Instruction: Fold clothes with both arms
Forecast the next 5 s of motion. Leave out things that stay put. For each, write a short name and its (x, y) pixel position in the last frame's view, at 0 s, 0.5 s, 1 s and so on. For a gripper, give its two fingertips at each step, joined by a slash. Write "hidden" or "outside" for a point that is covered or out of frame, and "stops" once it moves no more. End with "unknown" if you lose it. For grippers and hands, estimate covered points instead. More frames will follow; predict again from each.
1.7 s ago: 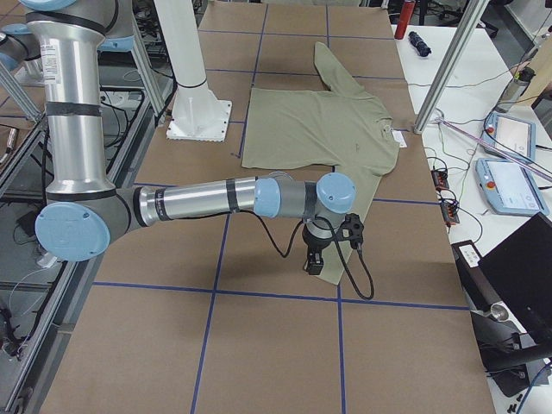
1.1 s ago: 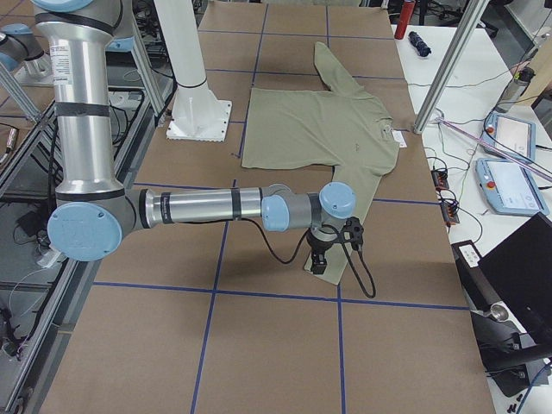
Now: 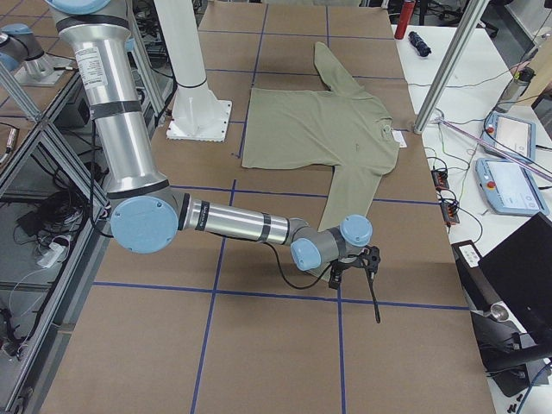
olive green long-sleeve shirt: (329, 138) (329, 138) (329, 138) (329, 137) (329, 136) (328, 134) (326, 131) (324, 127) stops
robot's right gripper: (336, 259)/(332, 283) (336, 264)/(332, 285) (337, 269)/(333, 286) (336, 276)/(335, 280) (342, 262)/(342, 263) (348, 200)/(348, 200) (354, 141)/(354, 141) (353, 105)/(353, 105) (347, 96)/(346, 97) (345, 89)/(345, 89) (343, 85)/(343, 86)

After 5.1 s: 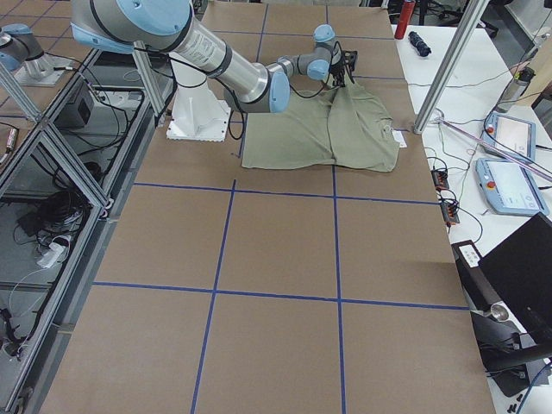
robot's left gripper: outside/(317, 2) outside/(316, 2) outside/(315, 2) (320, 6)/(315, 10) (321, 26)/(318, 31) (323, 38)/(321, 43) (323, 41)/(322, 46) (322, 43)/(322, 46) stops
robot's right gripper: (343, 84)/(343, 85) (342, 82)/(342, 85) (342, 68)/(337, 83) (340, 78)/(333, 94) (343, 106)/(337, 123) (340, 118)/(335, 136) (340, 121)/(334, 139) stops

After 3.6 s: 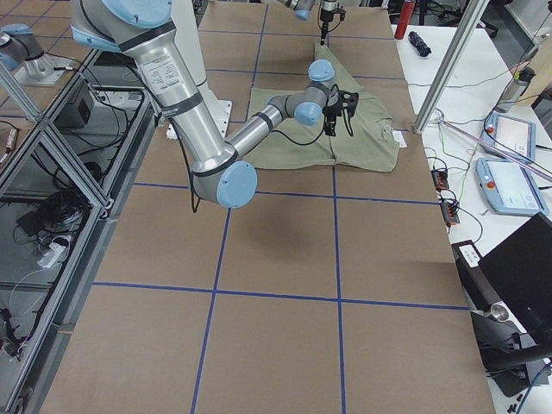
robot's left gripper: (322, 43)/(321, 47) (321, 44)/(321, 47) (321, 46)/(321, 47) (322, 46)/(322, 46) (328, 42)/(328, 42) (331, 69)/(331, 69) (348, 105)/(349, 105) (346, 128)/(346, 128) (338, 139)/(338, 139) (333, 134)/(338, 135) (325, 102)/(327, 102)
robot's right gripper: (339, 118)/(334, 136) (339, 117)/(334, 136) (339, 119)/(333, 137) (335, 120)/(329, 138) (330, 131)/(324, 150) (329, 143)/(323, 163) (329, 149)/(322, 168) (326, 163)/(320, 183) (324, 171)/(318, 192) (322, 170)/(317, 191) (305, 153)/(298, 173)

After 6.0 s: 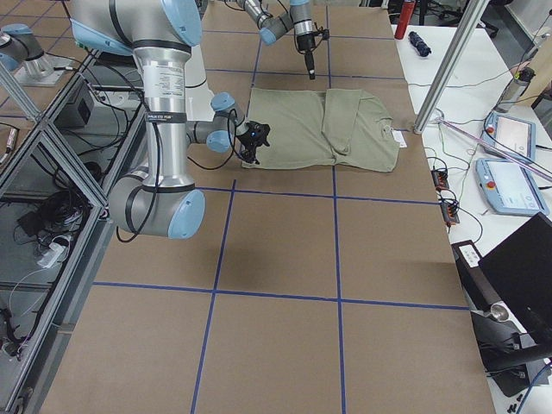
robot's left gripper: (313, 81)/(313, 81) (312, 81)/(313, 82) (312, 82)/(313, 83) (312, 82)/(313, 83) (312, 83)/(313, 83) (310, 82)/(312, 82) (286, 84)/(290, 87) (267, 86)/(270, 91) (260, 88)/(263, 93) (256, 90)/(258, 94) (255, 92)/(255, 92)
robot's right gripper: (267, 148)/(258, 165) (259, 152)/(250, 167) (253, 155)/(245, 168) (248, 158)/(241, 170) (244, 164)/(243, 166) (243, 160)/(243, 160) (242, 155)/(242, 156) stops

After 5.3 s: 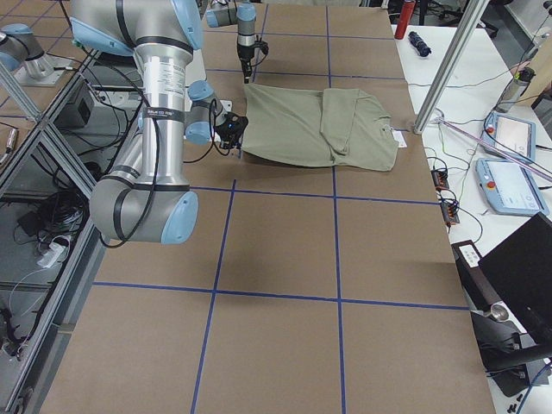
olive green long-sleeve shirt: (317, 127) (317, 126) (320, 126) (331, 126) (339, 128) stops
robot's left gripper: (248, 86)/(248, 86) (242, 76)/(242, 76) (275, 70)/(275, 70) (310, 66)/(310, 66) (335, 70)/(335, 70) (348, 73)/(348, 73) (350, 76)/(350, 76) (352, 77)/(352, 77) (352, 78)/(353, 79) (353, 75)/(356, 77) (353, 73)/(356, 74)
robot's right gripper: (240, 148)/(240, 149) (237, 141)/(237, 141) (263, 132)/(262, 133) (305, 141)/(305, 142) (348, 153)/(348, 153) (367, 160)/(367, 160) (372, 158)/(371, 158) (371, 161)/(370, 161) (372, 156)/(369, 161) (358, 145)/(352, 156) (326, 154)/(317, 167)

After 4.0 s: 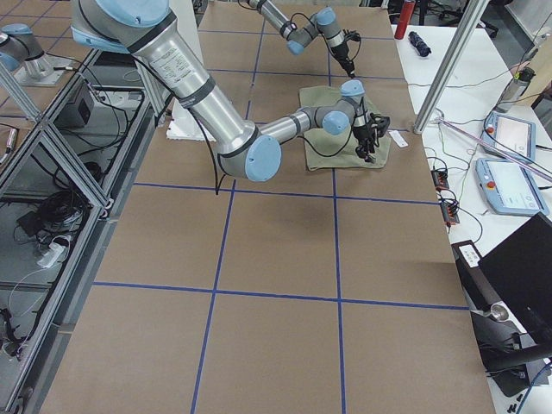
olive green long-sleeve shirt: (342, 129) (342, 129) (342, 129) (342, 129) (342, 129) (341, 129) (334, 131) (314, 137) (294, 144) (284, 148) (284, 148)
robot's left gripper: (352, 78)/(353, 79) (353, 75)/(356, 77) (353, 73)/(356, 74) (353, 73)/(356, 74) (352, 73)/(356, 74) (352, 73)/(356, 74) (349, 73)/(352, 73) (328, 75)/(331, 75) (303, 84)/(306, 83) (289, 95)/(293, 96) (286, 101)/(290, 103)
robot's right gripper: (371, 156)/(369, 161) (359, 145)/(354, 156) (326, 154)/(318, 166) (319, 158)/(309, 170) (316, 160)/(308, 171) (311, 164)/(311, 164) (287, 155)/(287, 155) (234, 153)/(234, 153) (214, 147)/(211, 149) (244, 136)/(230, 150) (259, 139)/(244, 155)

